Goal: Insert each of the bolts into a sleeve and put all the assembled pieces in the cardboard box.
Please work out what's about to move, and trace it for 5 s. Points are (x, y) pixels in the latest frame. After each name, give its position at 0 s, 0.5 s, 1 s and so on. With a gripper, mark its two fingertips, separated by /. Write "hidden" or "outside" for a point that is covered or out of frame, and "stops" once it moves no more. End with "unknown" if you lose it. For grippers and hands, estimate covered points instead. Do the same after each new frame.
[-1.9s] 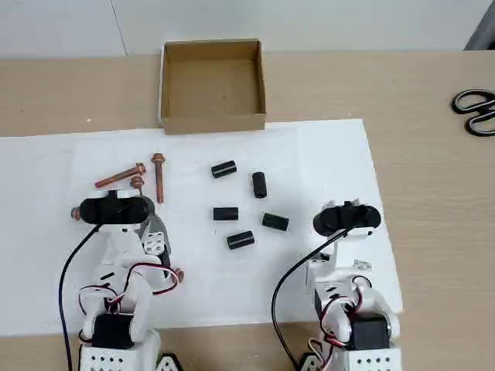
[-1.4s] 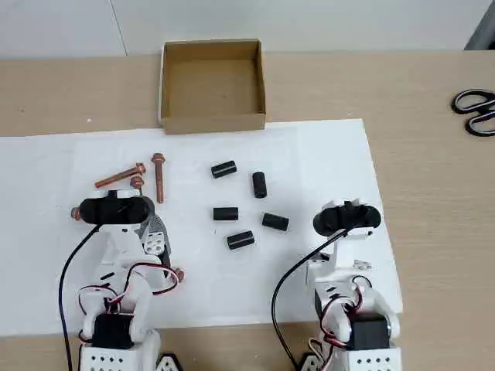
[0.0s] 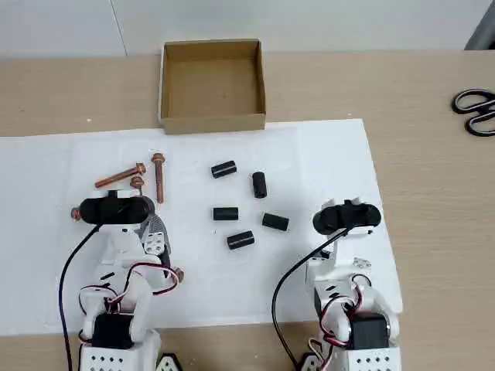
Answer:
left gripper: (140, 196)/(146, 197) (155, 197)/(162, 199) (142, 181)/(150, 183) (122, 172)/(130, 174) (108, 186)/(116, 187) (100, 198)/(109, 199) (98, 205)/(107, 205) stops
right gripper: (329, 206)/(336, 205) (327, 202)/(335, 201) (336, 193)/(345, 193) (338, 200)/(346, 199) (329, 207)/(336, 203) (293, 218)/(302, 209) (275, 223)/(288, 206) (274, 224)/(292, 201) (270, 229)/(288, 203) (269, 231)/(285, 207) (271, 230)/(281, 212)

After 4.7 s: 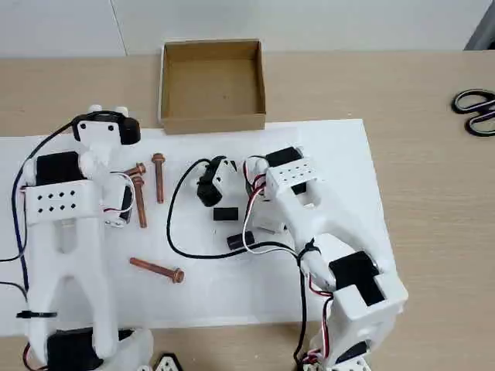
left gripper: (99, 207)/(108, 207) (99, 207)/(108, 207) (99, 208)/(108, 208) (101, 216)/(109, 216) (101, 215)/(109, 216) (101, 215)/(109, 216) (87, 222)/(102, 232) (77, 227)/(93, 239) (80, 222)/(90, 223) (88, 215)/(97, 201) (92, 214)/(102, 191)
right gripper: (271, 230)/(285, 208) (271, 230)/(278, 215) (282, 227)/(288, 213) (282, 228)/(288, 214) (284, 219)/(290, 205) (289, 191)/(295, 177) (338, 202)/(346, 188) (380, 222)/(390, 209) (390, 235)/(401, 222) stops

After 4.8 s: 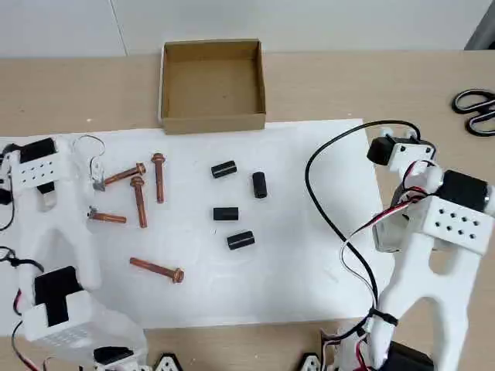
black sleeve: hidden hidden hidden hidden hidden hidden hidden hidden (294, 218) (272, 216) (231, 231)
copper bolt: (98, 216) (98, 216) (98, 216) (93, 213) (91, 213) (81, 213) (100, 185) (118, 155) (108, 152) (126, 200) (139, 212)
left gripper: (94, 213)/(104, 190) (89, 215)/(99, 193) (96, 225)/(104, 206) (93, 224)/(100, 205) (91, 220)/(95, 208) (81, 217)/(84, 209) (97, 187)/(102, 182) (114, 154)/(122, 149) (106, 146)/(118, 140) (122, 192)/(134, 186) (133, 205)/(145, 197)
right gripper: (391, 236)/(402, 223) (391, 236)/(402, 223) (389, 239)/(400, 227) (388, 240)/(399, 228) (388, 240)/(399, 228) (388, 240)/(399, 228) (343, 240)/(355, 229) (295, 236)/(309, 227) (286, 224)/(303, 219) (263, 224)/(282, 217) (222, 241)/(240, 228)

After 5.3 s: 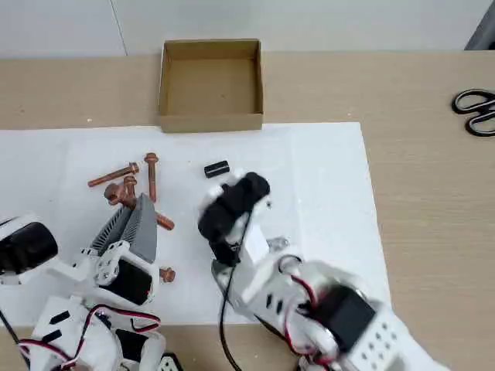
black sleeve: (225, 253) (226, 260) (227, 265) (226, 264) stops
copper bolt: (138, 209) (155, 205) (171, 204) (185, 216) (193, 223) (195, 224) (200, 226) (199, 234) (201, 242) (208, 246) (216, 251)
left gripper: (131, 202)/(144, 193) (147, 198)/(161, 189) (164, 196)/(178, 189) (178, 208)/(192, 202) (188, 214)/(202, 208) (189, 216)/(204, 210) (194, 217)/(207, 212) (192, 230)/(209, 224) (194, 241)/(211, 235) (201, 244)/(217, 240) (207, 246)/(223, 244)
right gripper: (215, 262)/(234, 248) (217, 269)/(235, 255) (218, 274)/(236, 260) (218, 273)/(236, 258) (216, 270)/(234, 256) stops

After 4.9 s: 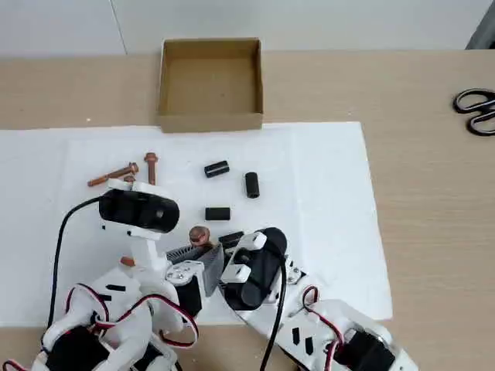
black sleeve: (225, 260) (226, 263) (227, 264) (251, 244) (298, 226) (280, 157) (254, 85) (240, 76) hidden hidden hidden
copper bolt: (214, 250) (221, 258) (226, 263) (251, 242) (298, 225) (280, 157) (254, 85) (240, 76) hidden hidden hidden
left gripper: (206, 247)/(221, 243) (210, 244)/(231, 248) (196, 228)/(231, 231) (139, 201)/(153, 198) (118, 212)/(126, 210) (119, 214)/(127, 213) stops
right gripper: (216, 267)/(234, 254) (216, 269)/(235, 256) (215, 270)/(235, 257) (241, 249)/(261, 238) (287, 227)/(306, 222) (271, 163)/(288, 159) (247, 90)/(262, 86) (233, 80)/(247, 77) (228, 80)/(253, 75) (226, 70)/(254, 63) (235, 89)/(263, 82)

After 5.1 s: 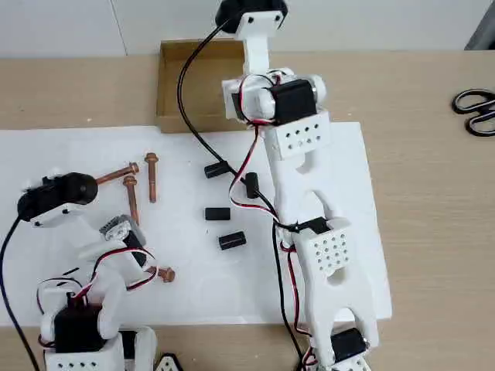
black sleeve: (252, 185) (252, 185) hidden hidden (252, 185) (252, 185) (253, 185) (254, 184) (256, 184) (269, 189) (296, 191)
left gripper: (120, 216)/(128, 215) (120, 216)/(128, 215) (121, 218)/(129, 216) (122, 219)/(129, 217) (122, 219)/(130, 218) (122, 220)/(130, 218) (122, 218)/(130, 216) (121, 215)/(129, 214) (121, 212)/(129, 211) (113, 188)/(121, 186) (111, 165)/(118, 163)
right gripper: (237, 93)/(265, 86) (238, 153)/(264, 146) (249, 188)/(273, 181) (248, 189)/(271, 182) (237, 178)/(260, 171) (236, 183)/(260, 177) (239, 187)/(261, 183) (243, 187)/(262, 183) (247, 186)/(263, 183) (261, 191)/(276, 187) (288, 192)/(304, 189)

